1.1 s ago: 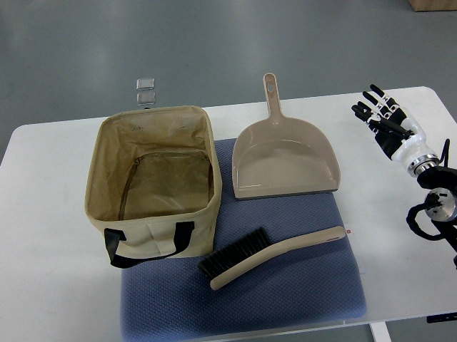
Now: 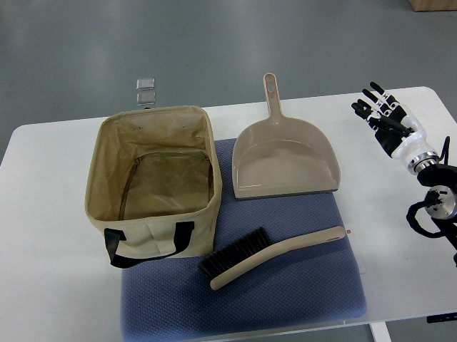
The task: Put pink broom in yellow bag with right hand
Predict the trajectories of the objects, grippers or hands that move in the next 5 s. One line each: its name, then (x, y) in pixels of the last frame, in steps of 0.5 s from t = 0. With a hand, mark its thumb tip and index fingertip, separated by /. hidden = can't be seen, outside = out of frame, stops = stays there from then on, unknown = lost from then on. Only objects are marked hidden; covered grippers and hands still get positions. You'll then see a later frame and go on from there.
pink hand broom with black bristles: (266, 255) (266, 255) (266, 255) (266, 255) (266, 255) (266, 255) (266, 255) (266, 255) (266, 255) (266, 256) (272, 236)
white and black robot hand: (355, 106)/(371, 84) (356, 104)/(371, 82) (356, 102)/(371, 80) (358, 102)/(370, 73) (359, 116)/(356, 74) (311, 167)/(295, 111) (305, 236)/(263, 191) (311, 262)/(271, 235) (309, 256)/(277, 237) (306, 253)/(281, 239) (309, 227)/(291, 217)

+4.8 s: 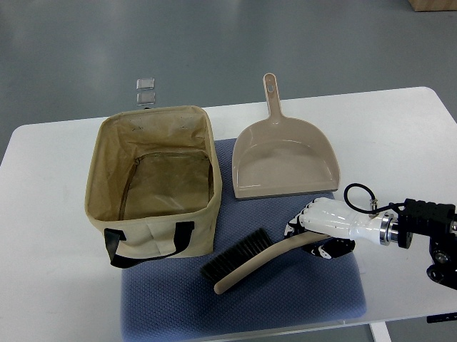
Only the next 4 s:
pink hand broom with black bristles: (268, 256) (278, 207) (288, 157) (290, 109) (250, 106) (183, 142) (154, 160) stops
white and black robot hand: (303, 247)/(285, 237) (316, 198)/(301, 187) (329, 149)/(317, 137) (334, 102)/(324, 89) (292, 89)/(278, 74) (271, 106)/(247, 58) (284, 96)/(273, 28) (329, 67)/(354, 25) (346, 88)/(361, 56)

